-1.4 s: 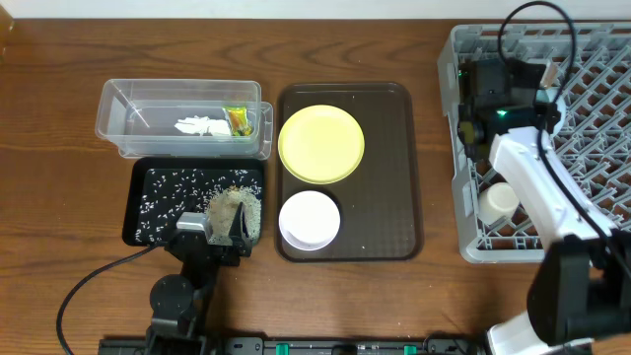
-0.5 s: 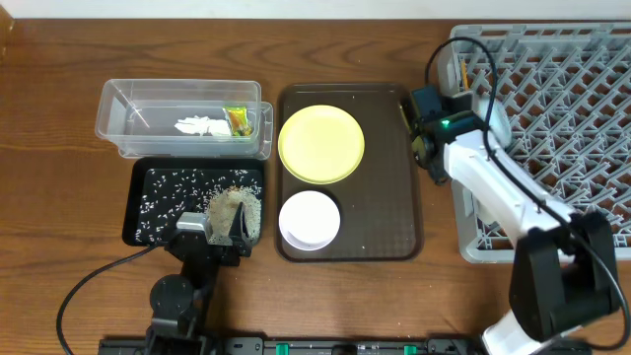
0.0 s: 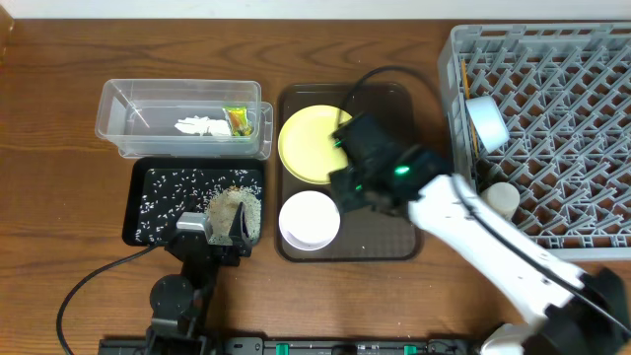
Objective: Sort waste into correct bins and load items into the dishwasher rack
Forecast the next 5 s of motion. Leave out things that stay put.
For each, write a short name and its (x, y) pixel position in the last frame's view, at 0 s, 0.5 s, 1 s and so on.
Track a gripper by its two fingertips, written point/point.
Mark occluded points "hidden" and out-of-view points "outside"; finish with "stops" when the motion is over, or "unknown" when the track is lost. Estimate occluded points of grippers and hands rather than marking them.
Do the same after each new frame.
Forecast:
pale pink bowl: (309, 220) (397, 173) (486, 126) (554, 107) (565, 130) (535, 153) (528, 159) (527, 162) (527, 162) hidden (527, 162)
yellow plate: (320, 144) (320, 144) (320, 144) (320, 144) (320, 144) (320, 144) (320, 144) (320, 144) (341, 156) (493, 89) (597, 93)
right gripper: (333, 193)/(345, 207) (410, 158)/(423, 170) (486, 122)/(501, 133) (552, 105)/(566, 115) (566, 115)/(579, 125) (527, 128)/(543, 133) (444, 138)/(457, 144) (351, 147)/(358, 157) (368, 150)/(375, 161) (510, 103)/(524, 110) (601, 88)/(612, 100)

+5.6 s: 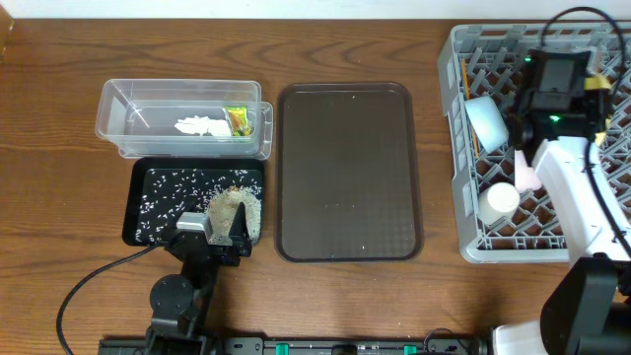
yellow plate: (592, 111) (544, 135) stops
right gripper: (594, 95)/(605, 108) (530, 110)/(549, 113) (476, 127)/(511, 114) (405, 198)/(471, 151) (433, 216)/(499, 173) (428, 229)/(488, 193) (413, 233)/(465, 202) (411, 230)/(463, 199) stops

